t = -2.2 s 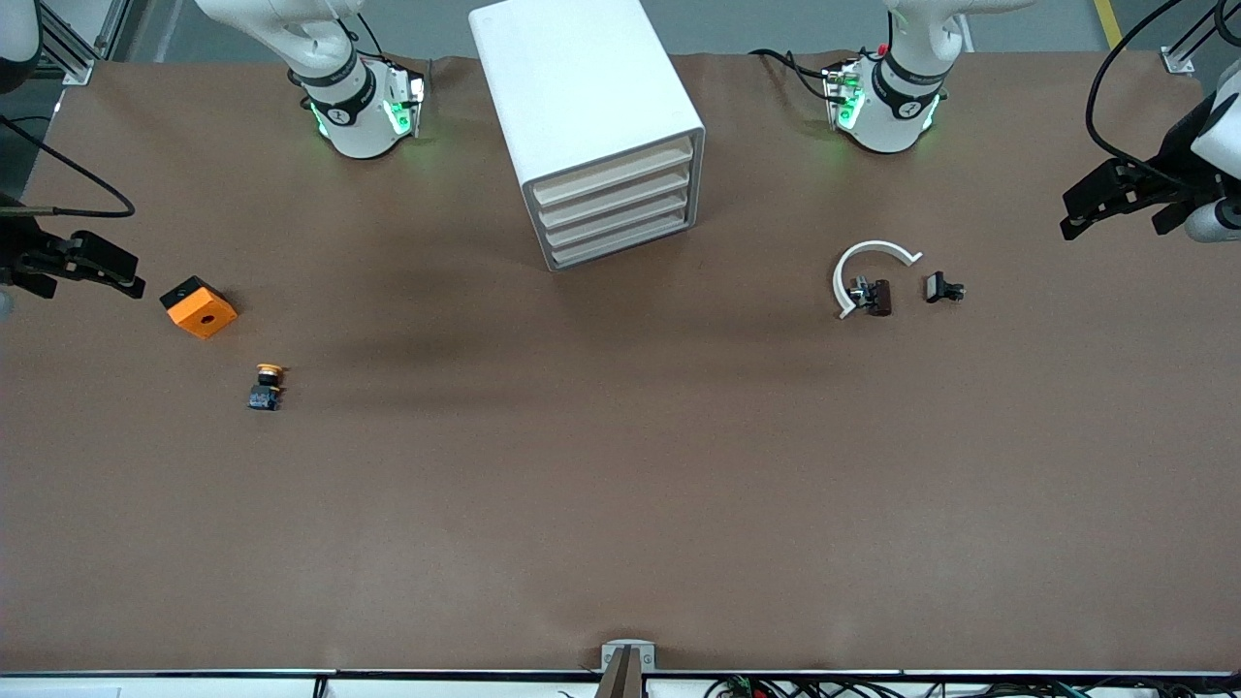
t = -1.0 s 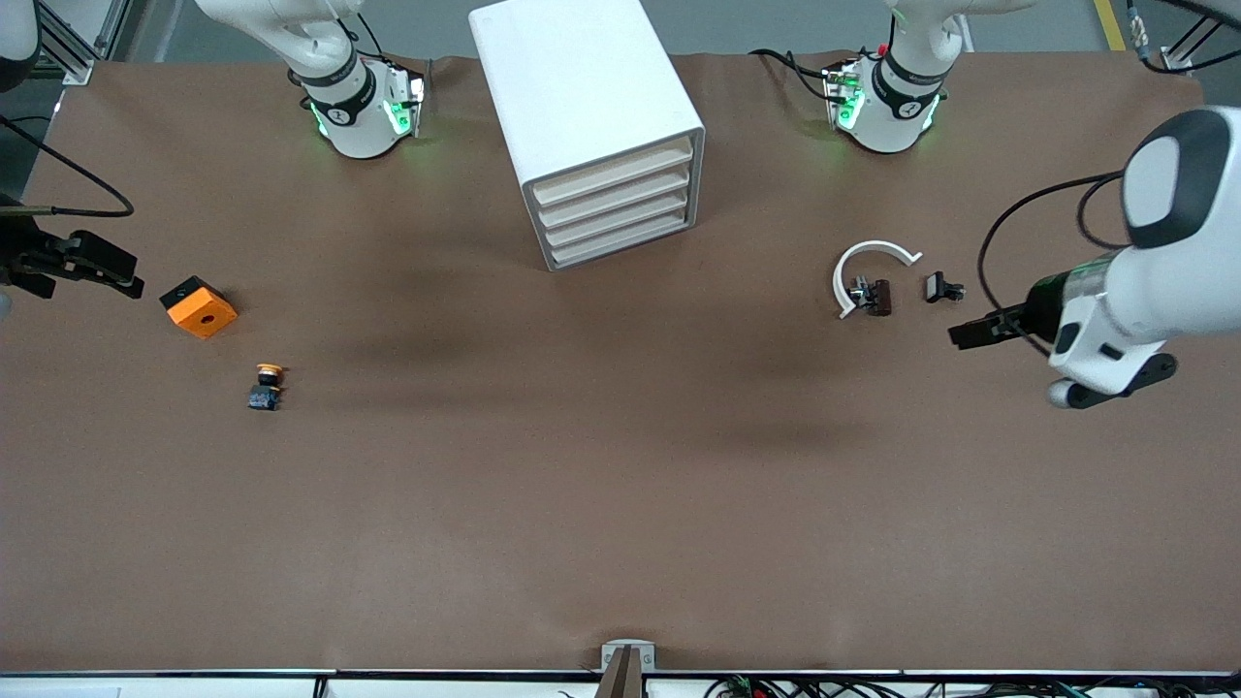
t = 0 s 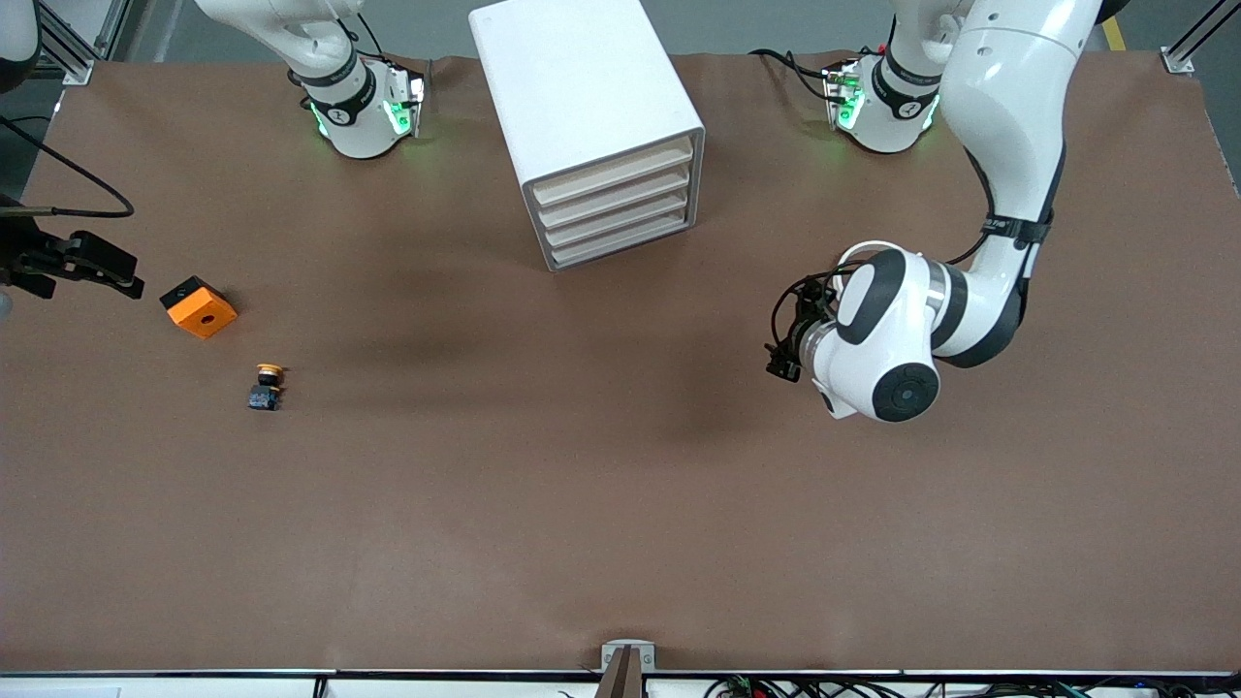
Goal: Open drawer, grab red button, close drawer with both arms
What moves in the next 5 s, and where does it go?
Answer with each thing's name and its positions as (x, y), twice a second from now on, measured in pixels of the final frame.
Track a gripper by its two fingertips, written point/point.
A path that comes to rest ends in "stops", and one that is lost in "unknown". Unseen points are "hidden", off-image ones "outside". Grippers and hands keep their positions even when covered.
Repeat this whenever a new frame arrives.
white drawer: (597, 140) (597, 140) (597, 140) (597, 140) (597, 140) (597, 140) (597, 140) (599, 145) (610, 172) (620, 200) (626, 216)
robot's left gripper: (770, 344)/(792, 293) (712, 320)/(718, 271) (673, 292)/(668, 252) (658, 242)/(657, 220) (642, 231)/(640, 212) (632, 218)/(630, 199) (628, 202)/(627, 191) (627, 196)/(626, 191) (635, 210)/(634, 205) (656, 248)/(655, 243) (673, 281)/(672, 272)
robot's right gripper: (56, 291)/(138, 291) (57, 291)/(138, 291) (56, 291)/(138, 291) (56, 291)/(138, 291) (59, 291)/(140, 291) (58, 291)/(140, 291) (59, 291)/(140, 291) (59, 291)/(140, 291) (63, 292)/(145, 291) (133, 307)/(213, 306) (230, 293)/(306, 300)

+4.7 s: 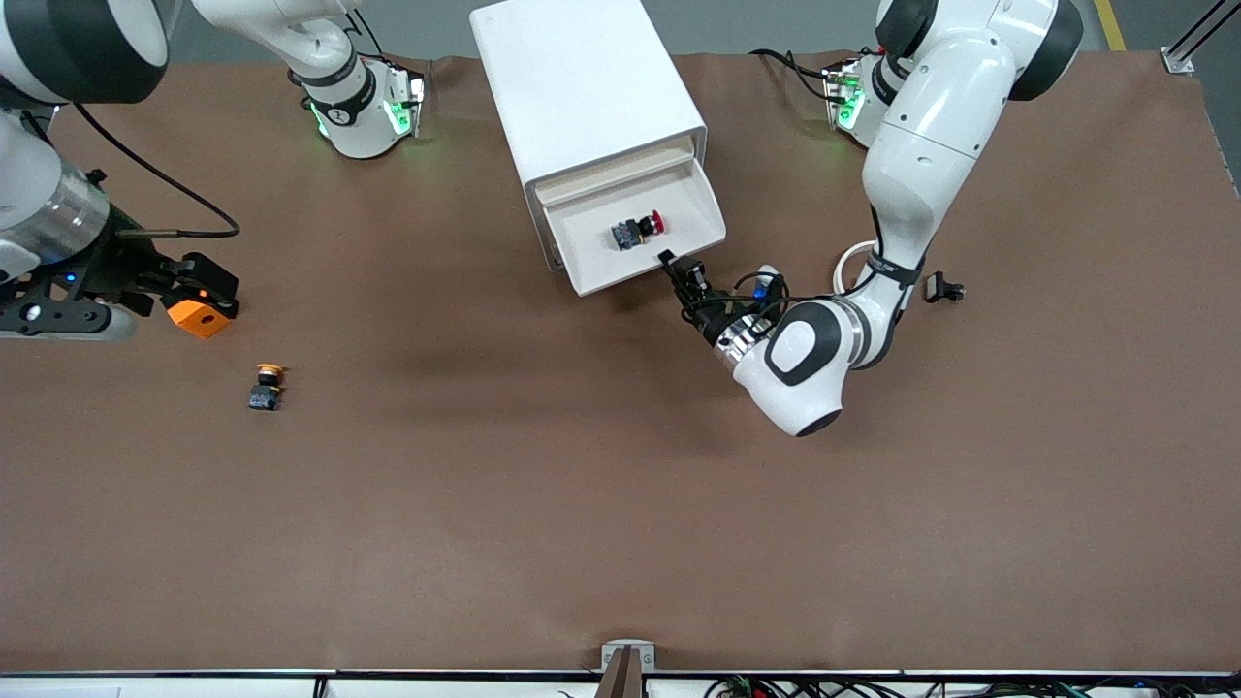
red push button: (638, 229) (638, 238) (638, 246) (638, 248) (638, 248) (638, 248) (638, 248) (638, 248) (638, 248) (628, 248) (589, 247)
robot's left gripper: (662, 259)/(661, 254) (683, 296)/(680, 276) (706, 341)/(701, 302) (781, 376)/(775, 329) (833, 383)/(832, 327) (866, 383)/(894, 325) (860, 382)/(905, 338) (810, 355)/(861, 326) (755, 342)/(807, 322) (717, 331)/(766, 317) (693, 309)/(741, 300)
robot's right gripper: (156, 309)/(235, 311) (296, 268)/(368, 285) (457, 217)/(512, 253) (534, 234)/(576, 278) (584, 240)/(624, 280) (600, 229)/(639, 268) (604, 229)/(643, 267) (607, 230)/(646, 267) (618, 240)/(639, 260) stops

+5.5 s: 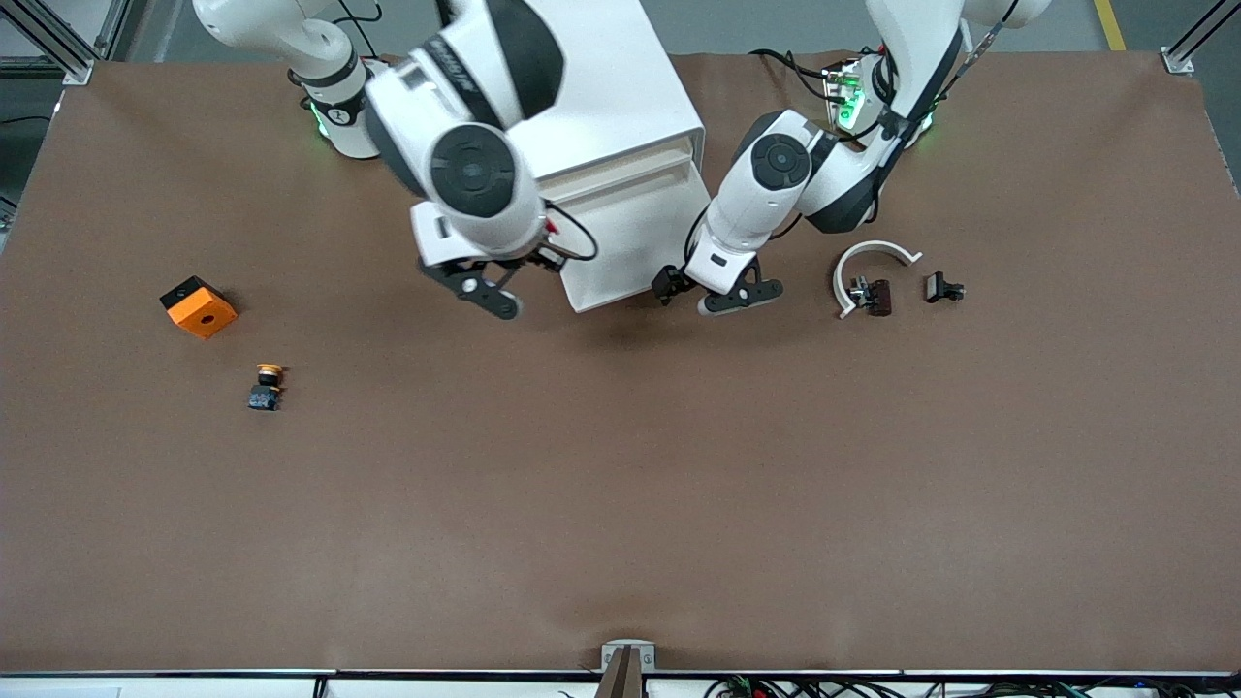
white drawer: (630, 231) (619, 200) (602, 153) (597, 140) stops
red push button: (547, 246) (393, 271) (308, 325) (285, 378) (292, 408) (311, 401) (325, 397) stops
robot's left gripper: (664, 301)/(711, 290) (637, 286)/(682, 271) (615, 244)/(659, 228) (609, 235)/(654, 220) (610, 237)/(654, 221) (635, 299)/(678, 276) (712, 364)/(755, 335) (827, 383)/(876, 355) (932, 350)/(991, 324) (1029, 305)/(1101, 284) (1080, 255)/(1159, 238)
robot's right gripper: (511, 238)/(541, 256) (361, 279)/(399, 282) (284, 340)/(321, 337) (259, 399)/(292, 393) (269, 428)/(300, 424) (288, 413)/(317, 409) (308, 406)/(336, 401) (301, 406)/(341, 399) (277, 398)/(330, 390) (226, 360)/(287, 353) (161, 299)/(231, 294)

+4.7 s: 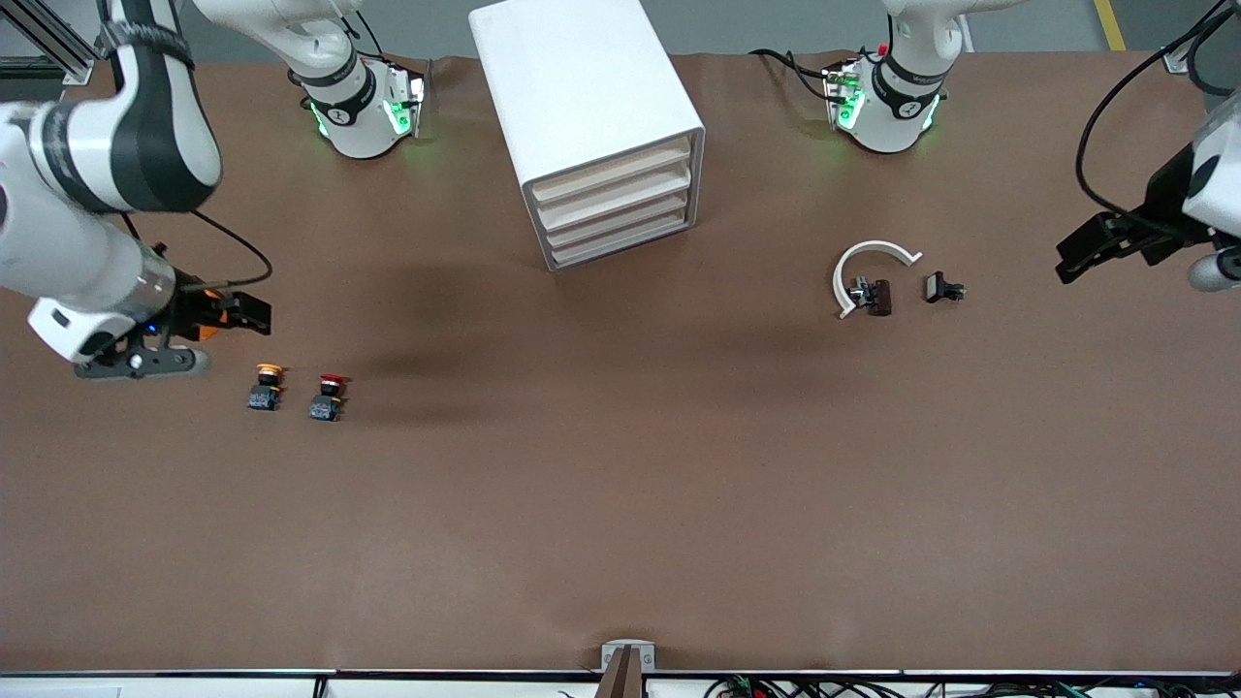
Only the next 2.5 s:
robot's left gripper: (1064, 277)/(1141, 260) (1085, 244)/(1165, 227) (1077, 240)/(1157, 224) (1051, 236)/(1134, 228) (1033, 221)/(1113, 221) (1044, 220)/(1125, 219)
robot's right gripper: (198, 332)/(264, 327) (121, 278)/(196, 275) (37, 258)/(121, 259) (10, 256)/(95, 259) stops

